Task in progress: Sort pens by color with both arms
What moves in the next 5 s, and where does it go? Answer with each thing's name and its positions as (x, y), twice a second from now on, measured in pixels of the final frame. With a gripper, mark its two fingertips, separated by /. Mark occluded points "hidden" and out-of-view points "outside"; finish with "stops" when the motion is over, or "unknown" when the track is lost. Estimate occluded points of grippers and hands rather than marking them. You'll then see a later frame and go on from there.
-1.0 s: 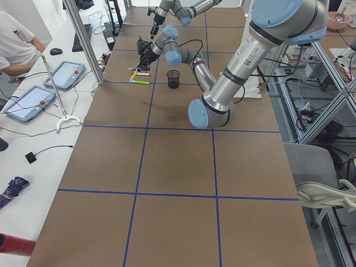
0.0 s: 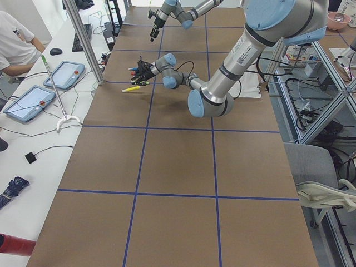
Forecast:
robot's left gripper: (132, 83)/(132, 81) (137, 81)/(137, 72) (137, 88)/(140, 79) (129, 111)/(135, 101) (143, 149)/(148, 134) (152, 173)/(157, 155) (153, 177)/(157, 159) (155, 188)/(158, 168) stops
robot's right gripper: (152, 41)/(151, 37) (151, 41)/(151, 36) (147, 32)/(148, 28) (149, 19)/(149, 13) (158, 9)/(159, 5) (162, 9)/(164, 5) (163, 10)/(164, 6) (165, 12)/(166, 7) stops

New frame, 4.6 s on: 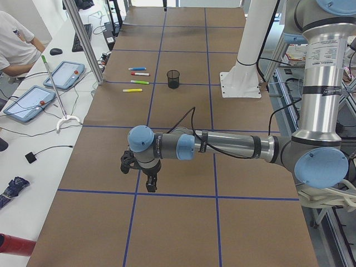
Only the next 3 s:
robot's left gripper: (155, 188)/(157, 169) (154, 186)/(157, 167) (154, 181)/(157, 162) (153, 179)/(157, 160) (153, 180)/(157, 161) (153, 180)/(156, 161) (151, 178)/(155, 159)

